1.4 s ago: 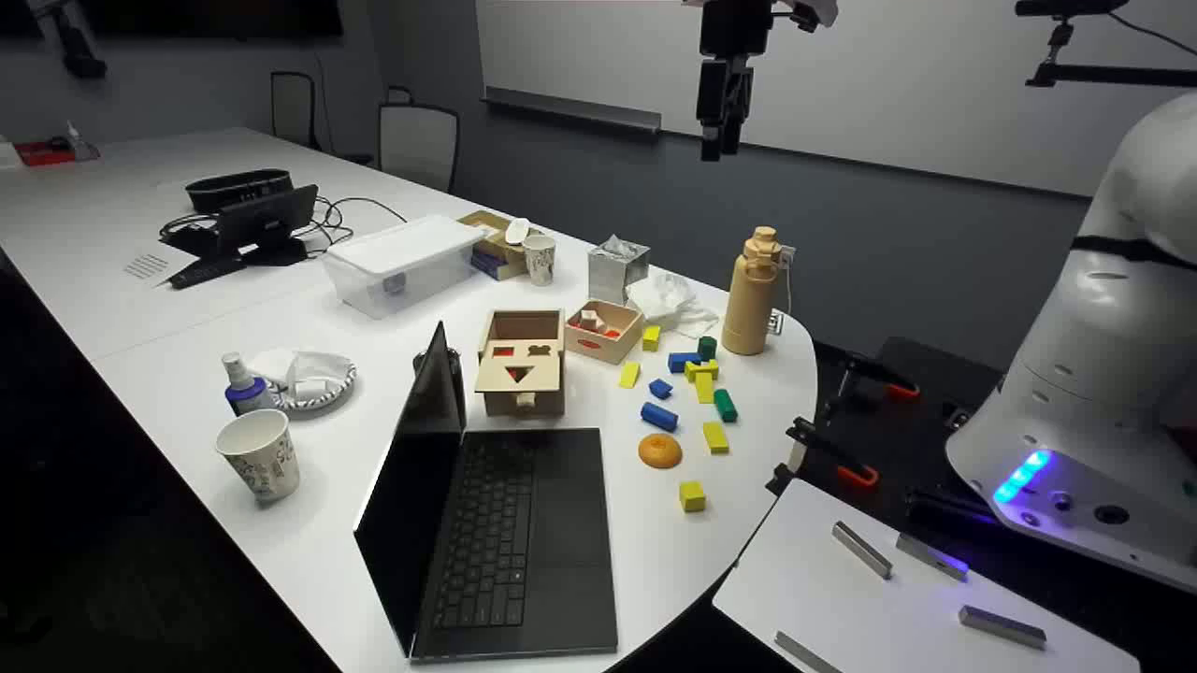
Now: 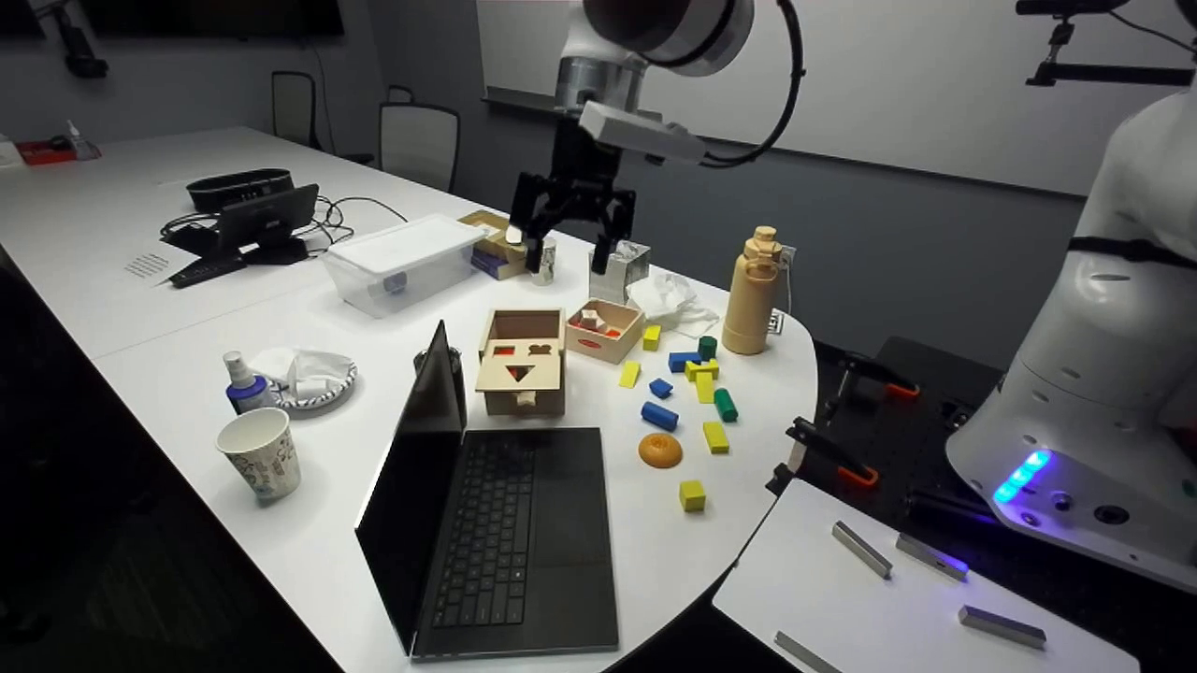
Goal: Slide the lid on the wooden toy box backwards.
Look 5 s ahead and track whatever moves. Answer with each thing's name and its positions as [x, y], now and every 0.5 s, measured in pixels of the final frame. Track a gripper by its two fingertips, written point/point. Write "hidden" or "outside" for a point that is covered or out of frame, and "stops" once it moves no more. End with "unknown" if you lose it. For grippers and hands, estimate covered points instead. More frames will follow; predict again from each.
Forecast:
wooden lid with shape cutouts: [520, 363] [520, 363] [520, 363] [520, 363] [520, 362] [520, 361] [522, 357] [525, 347] [527, 340] stops
gripper: [594, 271]/[535, 269] [555, 338]/[491, 338] [536, 371]/[472, 370] [536, 397]/[472, 394] [547, 401]/[487, 398] [544, 396]/[487, 395] [537, 395]/[482, 394] [543, 387]/[489, 386] [549, 372]/[498, 373] stops

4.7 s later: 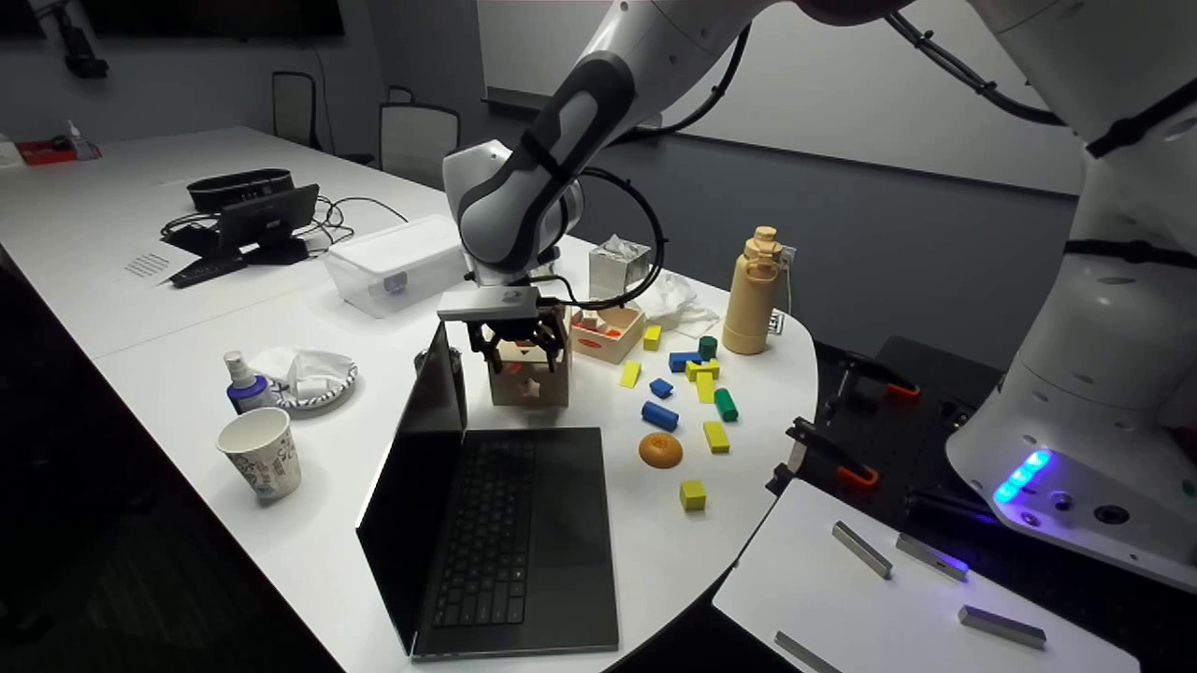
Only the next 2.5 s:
gripper: [551, 369]/[500, 370] [554, 362]/[505, 363] [555, 359]/[507, 360] [551, 356]/[503, 356] [516, 341]/[464, 336] [503, 311]/[447, 305]

